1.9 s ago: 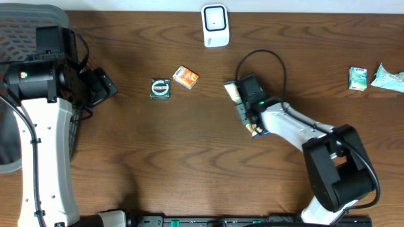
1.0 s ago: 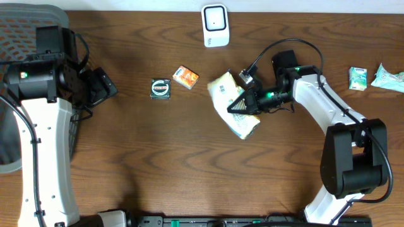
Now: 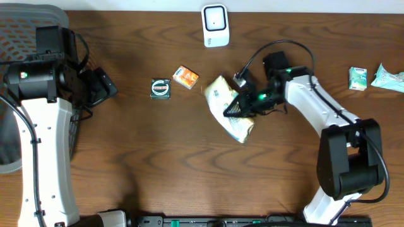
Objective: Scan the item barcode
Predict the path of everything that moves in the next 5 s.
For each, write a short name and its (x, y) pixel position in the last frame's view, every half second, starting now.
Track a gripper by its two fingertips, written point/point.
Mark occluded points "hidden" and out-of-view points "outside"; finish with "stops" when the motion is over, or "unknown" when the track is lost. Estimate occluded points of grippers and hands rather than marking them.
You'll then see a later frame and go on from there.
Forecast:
yellow snack bag: (229, 109) (243, 44) (241, 16) (233, 17) (254, 15) (302, 16) (353, 68) (373, 89) stops
right gripper: (223, 114)/(228, 113) (239, 57)/(245, 54) (230, 26)/(236, 24) (221, 19)/(226, 17) (241, 15)/(246, 14) (287, 13)/(293, 11) (340, 55)/(352, 57) (322, 57)/(338, 64) (244, 45)/(249, 55) (193, 63)/(203, 76) (179, 77)/(191, 91)

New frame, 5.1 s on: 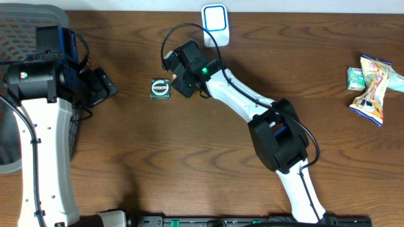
small orange packet: (186, 77) (186, 77) hidden (212, 122) (231, 127) (244, 123) (244, 124) (244, 125) (238, 123) (226, 115) (235, 108)
right gripper: (176, 79)/(189, 94) (183, 86)/(193, 97) (197, 102)/(203, 108) (213, 119)/(216, 122) (236, 124)/(239, 127) (250, 111)/(263, 114) (244, 117)/(259, 117) (241, 126)/(251, 126) (237, 126)/(241, 126) (225, 117)/(228, 119) (235, 111)/(237, 113)

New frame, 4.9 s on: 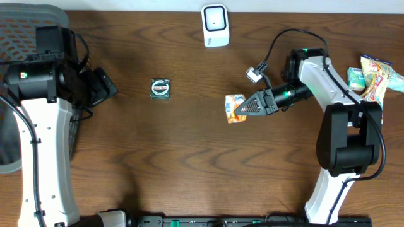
small orange packet: (235, 108) (235, 108) (234, 109) (232, 112) (232, 102) (241, 44) hidden (218, 9) (254, 25) (315, 51) (342, 65)
right gripper: (235, 111)/(237, 113) (234, 111)/(237, 113) (233, 112)/(236, 114) (231, 114)/(234, 116) (231, 105)/(235, 107) (240, 52)/(245, 51) (230, 17)/(235, 15) (216, 11)/(221, 9) (249, 25)/(255, 23) (308, 46)/(316, 45) (315, 57)/(331, 57)

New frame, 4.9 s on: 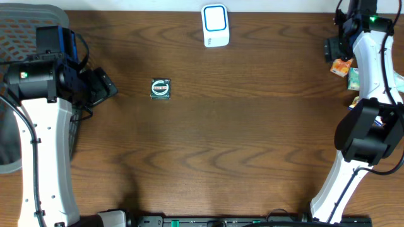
dark green box with round white logo: (160, 89) (160, 89) (160, 89) (160, 89) hidden hidden hidden hidden (205, 110) (205, 110) hidden
right gripper: (329, 58)/(348, 57) (258, 54)/(266, 56) (176, 63)/(186, 67) (146, 83)/(164, 81) (144, 96)/(164, 92) (155, 101)/(168, 95) (169, 106)/(184, 99) (183, 112)/(199, 104) (193, 117)/(213, 108) (193, 121)/(217, 109) (202, 126)/(220, 114)

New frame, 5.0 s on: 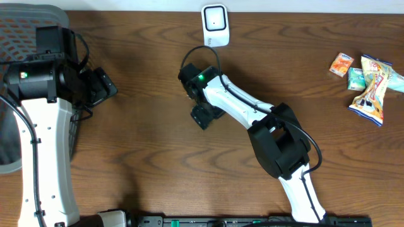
dark green box with round white logo: hidden (205, 110) (205, 110) (205, 111) (205, 114) (205, 114) (204, 114) (203, 115) (206, 119) (215, 119) (214, 120)
right gripper: (202, 126)/(220, 114) (190, 115)/(218, 105) (180, 96)/(217, 109) (190, 104)/(220, 119) (195, 110)/(222, 117) (204, 110)/(221, 116) (201, 109)/(222, 115) (195, 110)/(220, 115) (197, 115)/(219, 119) (206, 119)/(225, 120) (206, 116)/(222, 120)

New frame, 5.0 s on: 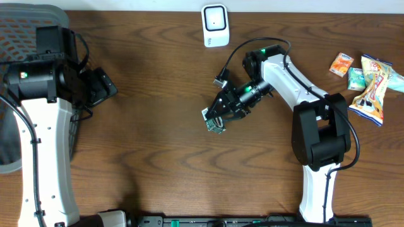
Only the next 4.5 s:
dark green box with round white logo: (214, 120) (213, 124) (222, 123) (237, 117) (240, 116) (240, 116) (238, 118) (232, 120) (226, 121) (228, 119)
right gripper: (206, 116)/(222, 120) (208, 120)/(215, 123) (214, 122)/(225, 122) (228, 119)/(246, 110) (234, 122)/(252, 110) (229, 123)/(253, 110) (229, 126)/(249, 116) (227, 127)/(242, 120) (222, 125)/(235, 123) (223, 123)/(236, 120)

